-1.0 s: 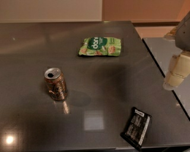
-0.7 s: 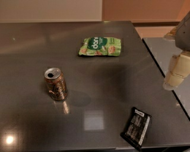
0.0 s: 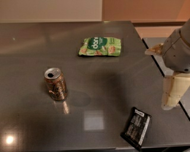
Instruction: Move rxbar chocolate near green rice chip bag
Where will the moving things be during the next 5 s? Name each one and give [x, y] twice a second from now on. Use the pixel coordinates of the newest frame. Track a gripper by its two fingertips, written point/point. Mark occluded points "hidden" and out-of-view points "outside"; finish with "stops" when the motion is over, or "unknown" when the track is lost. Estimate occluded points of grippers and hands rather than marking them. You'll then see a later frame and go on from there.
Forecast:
black rxbar chocolate bar: [137, 128] [137, 128] [137, 128] [137, 128] [137, 128] [137, 128] [136, 128] [134, 126] [132, 125] [130, 113] [125, 97]
robot gripper: [145, 53]/[166, 108] [134, 66]/[166, 122] [126, 79]/[168, 132] [121, 88]/[168, 136] [119, 95]/[167, 140] [118, 99]/[167, 143] [120, 103]/[161, 140] [123, 108]/[151, 134] [127, 113]/[142, 127] [126, 102]/[140, 117] [124, 87]/[134, 102]

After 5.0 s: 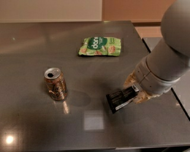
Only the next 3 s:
black rxbar chocolate bar: [125, 97] [120, 76] [118, 59] [118, 53] [118, 54] [118, 58] [119, 63]
robot gripper: [124, 87]/[134, 102] [121, 66]/[127, 81] [121, 51]/[123, 64] [121, 46]/[122, 58] [121, 46]/[122, 58] [120, 49]/[122, 61] [120, 53]/[121, 63]

